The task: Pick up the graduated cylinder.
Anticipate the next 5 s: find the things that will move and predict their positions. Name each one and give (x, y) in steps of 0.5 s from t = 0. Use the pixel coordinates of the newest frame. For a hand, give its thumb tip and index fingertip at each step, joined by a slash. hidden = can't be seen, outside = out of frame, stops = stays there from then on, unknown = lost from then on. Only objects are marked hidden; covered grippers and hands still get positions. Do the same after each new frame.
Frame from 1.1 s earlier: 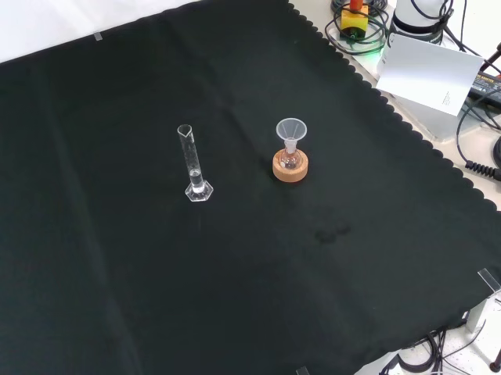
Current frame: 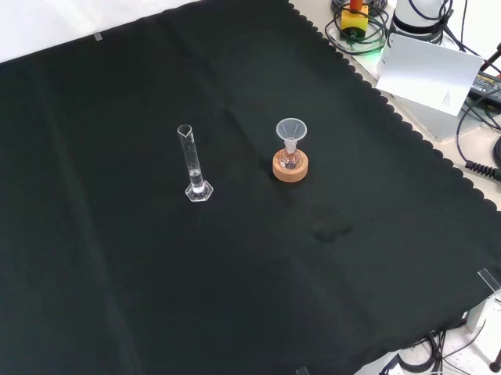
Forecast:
white five-fingered robot hand: outside outside outside (196, 56)/(146, 47) (192, 78)/(142, 74) (204, 116)/(155, 116) (209, 132)/(160, 133) (208, 140)/(160, 142) (206, 147)/(158, 150) (207, 152)/(160, 155) (209, 155)/(163, 159)

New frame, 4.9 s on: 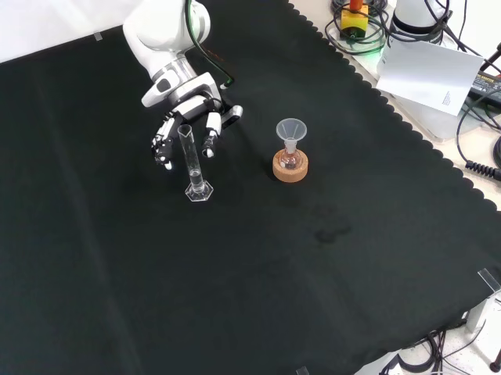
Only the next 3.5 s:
clear graduated cylinder: (193, 164) (193, 164) (193, 164) (193, 164) (193, 164) (193, 164) (196, 162) (193, 145)
white five-fingered robot hand: (208, 154)/(162, 159) (211, 158)/(167, 162) (211, 161)/(169, 165) (212, 163)/(173, 168) (211, 166)/(174, 171) (207, 166)/(175, 173) (204, 167)/(185, 170) (203, 155)/(186, 156)

